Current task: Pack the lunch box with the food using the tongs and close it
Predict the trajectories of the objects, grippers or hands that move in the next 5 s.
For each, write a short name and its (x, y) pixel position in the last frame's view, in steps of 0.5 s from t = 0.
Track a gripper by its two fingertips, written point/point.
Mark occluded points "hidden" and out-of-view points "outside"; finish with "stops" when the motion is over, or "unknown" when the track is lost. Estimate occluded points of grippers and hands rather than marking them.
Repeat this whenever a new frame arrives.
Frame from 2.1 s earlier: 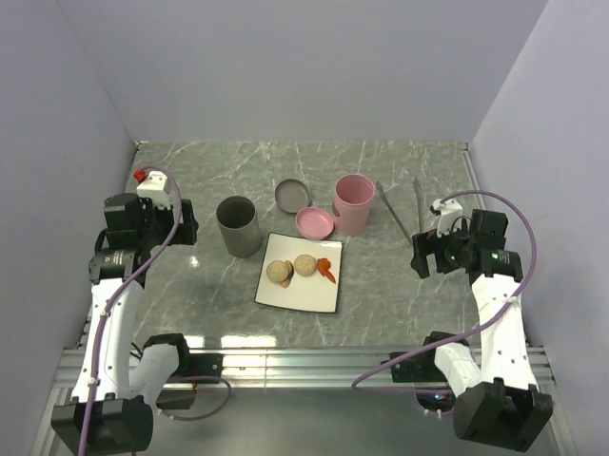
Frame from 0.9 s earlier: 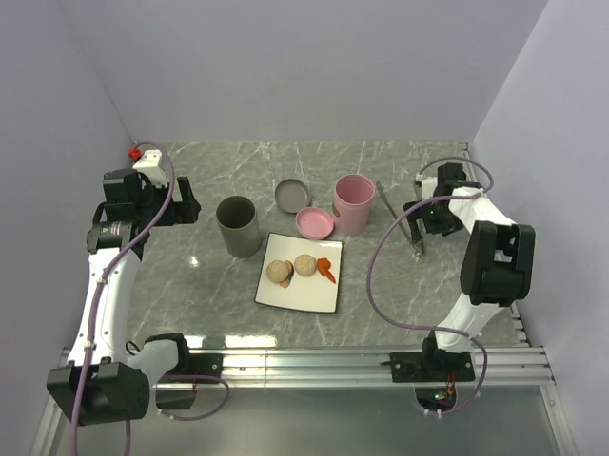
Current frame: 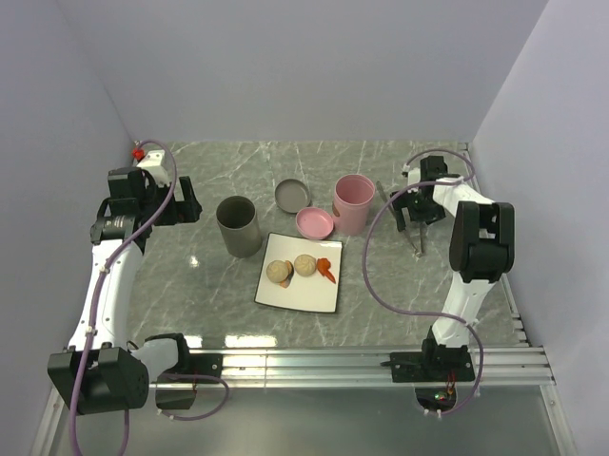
metal tongs: (405, 215) (405, 215) (408, 213) (417, 209) (434, 195) (432, 187) (394, 210) (359, 234) (342, 247) (340, 255) (339, 262)
robot's left gripper: (167, 209)/(200, 207) (167, 210)/(200, 207) (168, 210)/(201, 207) (172, 210)/(204, 208) (177, 204)/(208, 205) (186, 187)/(216, 199) (190, 187)/(219, 199) (193, 188)/(220, 196) stops
robot's right gripper: (399, 229)/(425, 224) (397, 227)/(422, 223) (399, 222)/(419, 220) (404, 220)/(422, 219) (428, 206)/(446, 204) (429, 195)/(447, 190) (387, 225)/(398, 212) (353, 258)/(361, 243) (344, 258)/(353, 243) (344, 274)/(353, 258) (341, 272)/(351, 256)

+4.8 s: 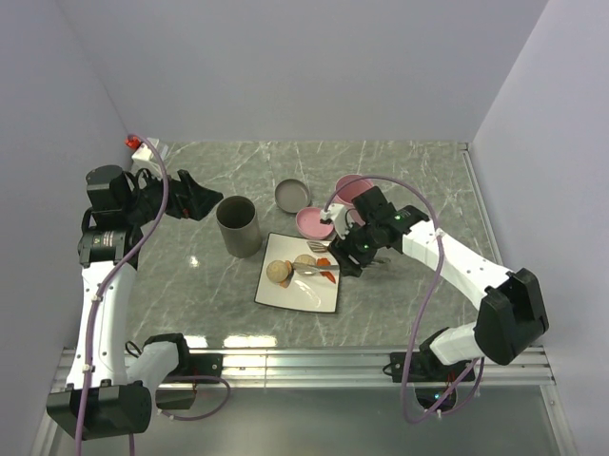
metal tongs: (339, 260) (340, 265) (340, 266) (342, 267) (341, 261) (367, 206) (395, 199) (394, 200) (376, 204) (336, 256) (324, 265)
round beige bun: (304, 265) (304, 265) (304, 265) (304, 263) (300, 254) (325, 186) (359, 182) hidden hidden hidden hidden
robot's right gripper: (342, 274)/(351, 257) (342, 277)/(352, 261) (342, 278)/(351, 262) (344, 280)/(351, 268) (343, 270)/(349, 260) (363, 219)/(371, 210) (393, 209)/(403, 202) (388, 212)/(404, 203) (374, 215)/(389, 202) (337, 274)/(346, 255) (327, 278)/(336, 258)

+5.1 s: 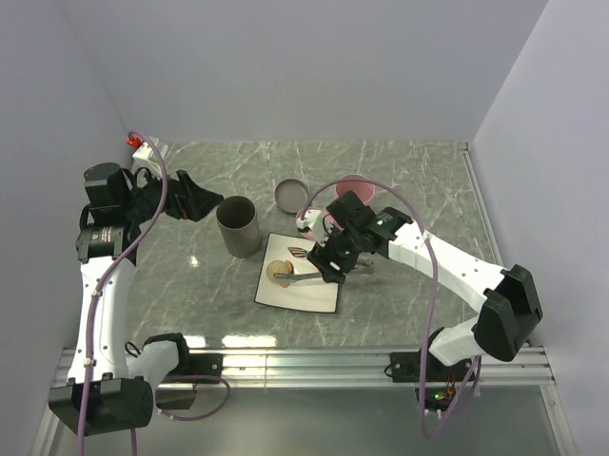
metal tongs: (322, 266) (315, 268) (310, 267) (311, 264) (318, 252) (364, 212) (397, 196) (395, 196) (390, 203) (372, 239) (362, 272)
round beige bun: (277, 271) (277, 271) (277, 271) (277, 267) (275, 249) (317, 195) (357, 176) (357, 180) hidden hidden hidden
robot's right gripper: (325, 280)/(334, 260) (318, 282)/(326, 263) (315, 278)/(321, 263) (316, 275)/(320, 264) (316, 266)/(320, 256) (365, 216)/(372, 209) (393, 204)/(401, 200) (389, 207)/(403, 200) (383, 214)/(397, 204) (364, 273)/(374, 260) (362, 284)/(373, 271)

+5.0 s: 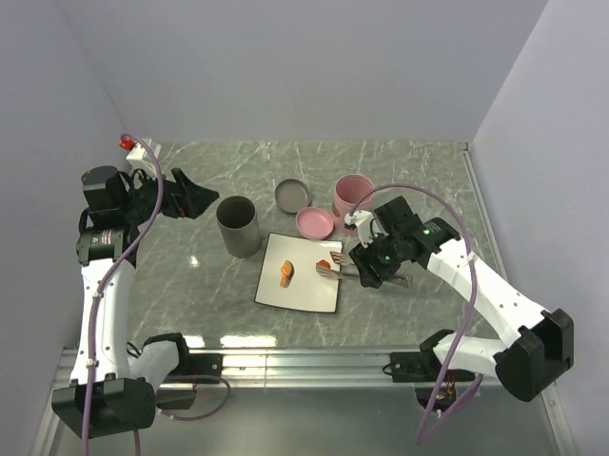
metal tongs: (363, 272) (358, 273) (354, 276) (351, 272) (338, 249) (315, 207) (281, 202) (274, 210) (294, 226) (330, 258) (345, 264)
red-orange chicken drumstick: (326, 270) (326, 270) (326, 270) (322, 266) (303, 241) (275, 195) (240, 194) (241, 221) hidden hidden hidden
robot's left gripper: (192, 188)/(217, 192) (192, 188)/(217, 192) (192, 189)/(217, 192) (192, 189)/(217, 193) (189, 190)/(212, 191) (187, 189)/(210, 188) (179, 186)/(200, 181) (180, 186)/(200, 181) (180, 190)/(201, 188) stops
robot's right gripper: (362, 284)/(373, 271) (357, 284)/(368, 271) (354, 286)/(362, 276) (352, 283)/(358, 274) (340, 258)/(346, 248) (314, 217)/(320, 208) (281, 213)/(286, 204) (275, 223)/(284, 208) (293, 237)/(303, 220) (333, 273)/(343, 259) (345, 274)/(354, 263)

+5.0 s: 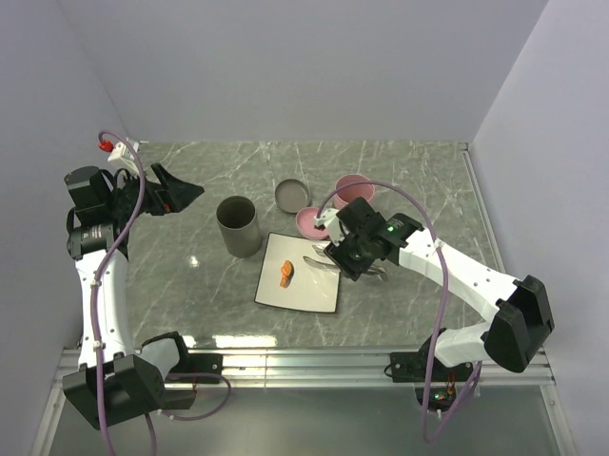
metal tongs: (345, 264) (322, 272) (312, 279) (317, 284) (333, 276) (330, 269) (321, 264) (319, 263) (321, 258) (324, 254) (321, 235)
orange salmon piece: (286, 274) (286, 274) (286, 272) (286, 272) (289, 262) (289, 261) (289, 261) (290, 262) (292, 260) (292, 255) (284, 233)
robot's right gripper: (345, 274)/(354, 263) (323, 281)/(329, 267) (313, 291)/(316, 281) (321, 292)/(323, 286) (338, 282)/(342, 276) (331, 279)/(339, 263) (324, 274)/(332, 259) (321, 273)/(328, 263) (322, 266)/(328, 258) (325, 265)/(331, 257) (324, 248)/(330, 239)

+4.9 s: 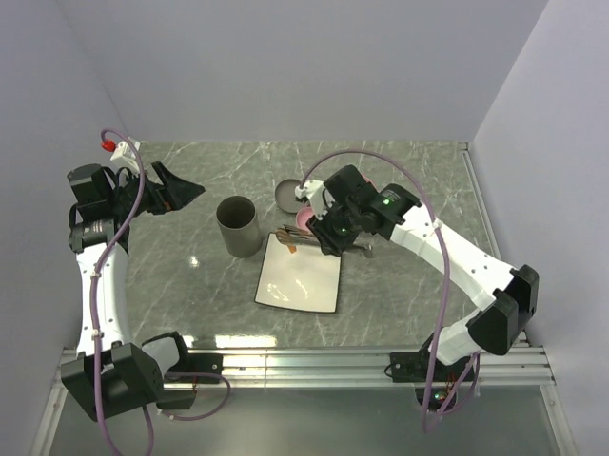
metal tongs: (324, 241) (311, 209) (285, 195) (276, 208) (273, 212) (312, 204) (332, 250) (318, 256) (313, 258) (309, 260) (308, 265)
orange salmon piece: (287, 240) (270, 201) (245, 190) (239, 207) hidden hidden hidden hidden hidden hidden hidden
robot's right gripper: (324, 251)/(331, 242) (312, 218)/(319, 209) (284, 205)/(291, 196) (276, 218)/(283, 210) (273, 225)/(283, 211) (313, 213)/(324, 198) (335, 261)/(340, 247) (320, 267)/(322, 250) (314, 271)/(314, 253) (317, 274)/(317, 253) (318, 282)/(318, 260)

